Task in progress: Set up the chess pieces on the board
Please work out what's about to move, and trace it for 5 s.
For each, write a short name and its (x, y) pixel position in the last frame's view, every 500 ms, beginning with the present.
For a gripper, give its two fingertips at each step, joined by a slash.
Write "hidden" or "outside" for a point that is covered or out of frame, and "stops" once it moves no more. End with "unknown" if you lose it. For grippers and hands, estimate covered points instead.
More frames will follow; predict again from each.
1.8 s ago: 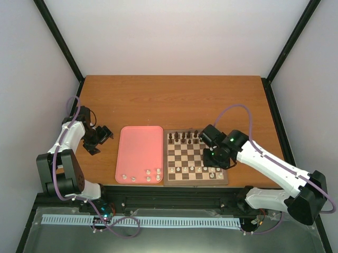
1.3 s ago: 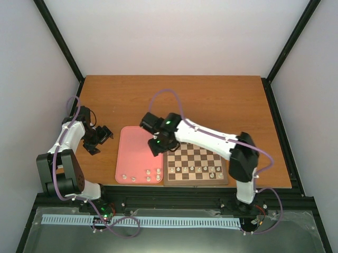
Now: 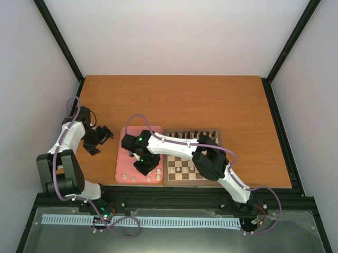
robot's right gripper: (145, 175)/(150, 171) (148, 173)/(148, 173) (159, 150)/(159, 149) (199, 172)/(200, 172) (205, 175)/(206, 175) (205, 175)/(206, 175) (205, 175)/(206, 175) (205, 175)/(207, 175) (201, 171)/(206, 170) (174, 154)/(183, 151) (153, 165)/(161, 161)

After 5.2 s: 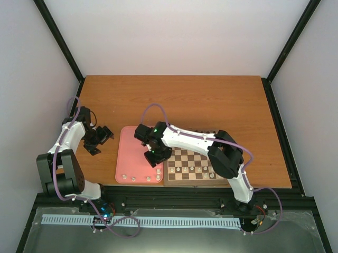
robot's right gripper: (152, 167)/(160, 162) (153, 172)/(160, 167) (155, 173)/(160, 170) (156, 173)/(159, 171) (155, 167)/(156, 166) (169, 160)/(170, 159) (189, 175)/(190, 175) (190, 175)/(191, 175) (192, 174)/(193, 173) (193, 175)/(194, 175) (190, 176)/(194, 175)

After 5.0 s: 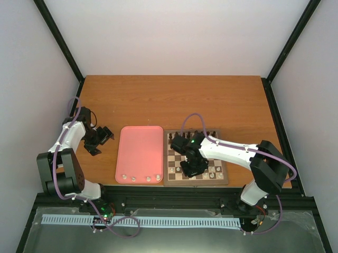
robot's right gripper: (190, 176)/(194, 175) (188, 174)/(193, 172) (172, 160)/(182, 156) (152, 175)/(160, 168) (155, 179)/(162, 174) (157, 179)/(161, 176) (156, 171)/(157, 170) (194, 166)/(195, 165) (199, 173)/(200, 173) stops

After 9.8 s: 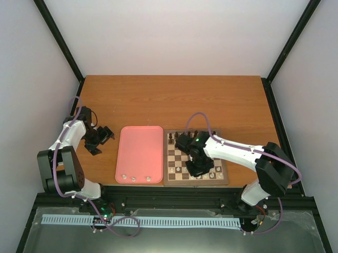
robot's right gripper: (197, 175)/(200, 175) (197, 174)/(201, 172) (188, 162)/(196, 159) (150, 159)/(157, 155) (143, 176)/(149, 170) (146, 181)/(151, 176) (149, 178)/(149, 178) (162, 168)/(162, 168) (183, 173)/(183, 173) (185, 175)/(185, 174) (186, 174)/(186, 174)

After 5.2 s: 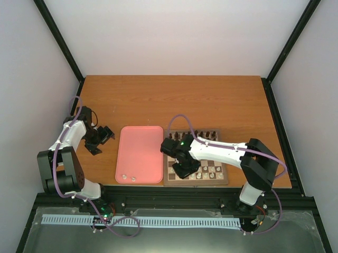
robot's right gripper: (186, 174)/(186, 174) (185, 175)/(186, 175) (185, 177)/(187, 175) (179, 171)/(184, 168) (147, 161)/(154, 156) (134, 178)/(140, 171) (130, 180)/(136, 173) (132, 181)/(135, 177) (134, 179)/(134, 178) (155, 166)/(155, 166) (177, 173)/(177, 173)

